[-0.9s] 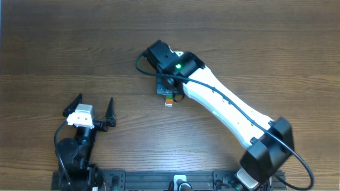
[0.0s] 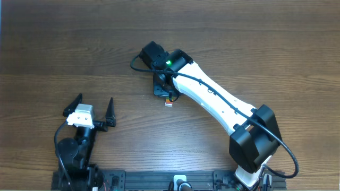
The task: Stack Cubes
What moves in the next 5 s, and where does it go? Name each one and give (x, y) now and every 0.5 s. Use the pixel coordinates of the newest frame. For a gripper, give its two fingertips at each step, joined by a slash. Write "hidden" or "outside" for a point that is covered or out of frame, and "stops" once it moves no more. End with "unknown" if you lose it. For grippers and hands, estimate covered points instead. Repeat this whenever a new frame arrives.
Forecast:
robot's right gripper: (167, 91)/(171, 91) (167, 91)/(170, 91) (167, 92)/(170, 92) (166, 93)/(170, 93) (162, 94)/(174, 94) (154, 94)/(179, 92) (163, 56)/(190, 54) (237, 56)/(272, 58) (235, 93)/(267, 92) (238, 95)/(267, 97) (236, 96)/(266, 97)

